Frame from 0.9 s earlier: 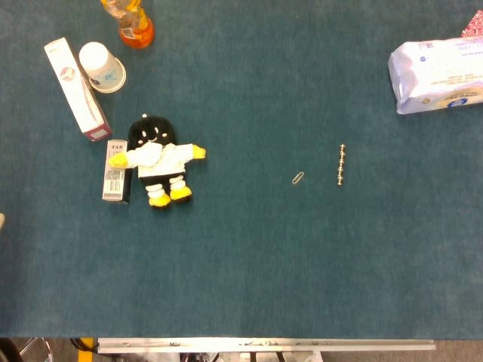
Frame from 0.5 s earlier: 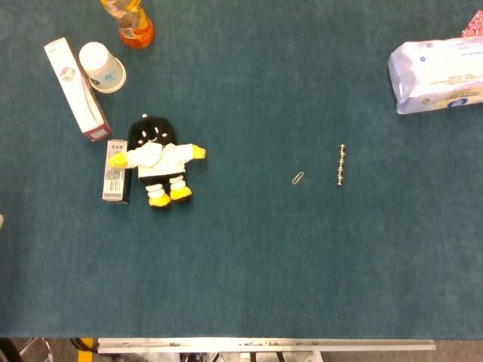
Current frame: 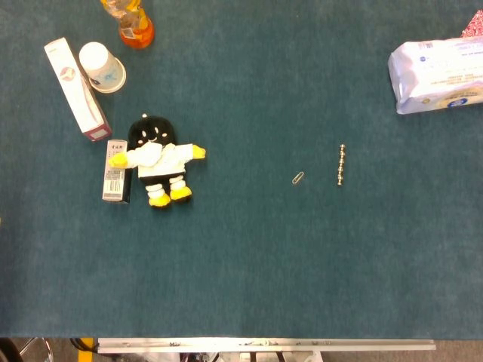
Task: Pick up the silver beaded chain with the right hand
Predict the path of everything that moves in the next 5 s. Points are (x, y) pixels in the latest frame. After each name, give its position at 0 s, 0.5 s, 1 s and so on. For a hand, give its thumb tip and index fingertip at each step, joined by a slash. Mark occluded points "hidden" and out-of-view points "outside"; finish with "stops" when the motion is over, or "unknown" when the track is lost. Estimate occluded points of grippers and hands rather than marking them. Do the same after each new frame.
silver beaded chain: (341, 164) (341, 164) (341, 164) (341, 164) (341, 164) (341, 164) (342, 165) (342, 165) (342, 166) (341, 165) (323, 171)
right robot hand: outside (399, 162)/(386, 145) (365, 165)/(348, 150) (351, 180)/(334, 167) (349, 190)/(334, 178) (350, 187)/(335, 175) (346, 185)/(337, 176) (345, 184)/(335, 174) (344, 184)/(337, 176) (341, 183)/(336, 177) (323, 190)/(320, 182)

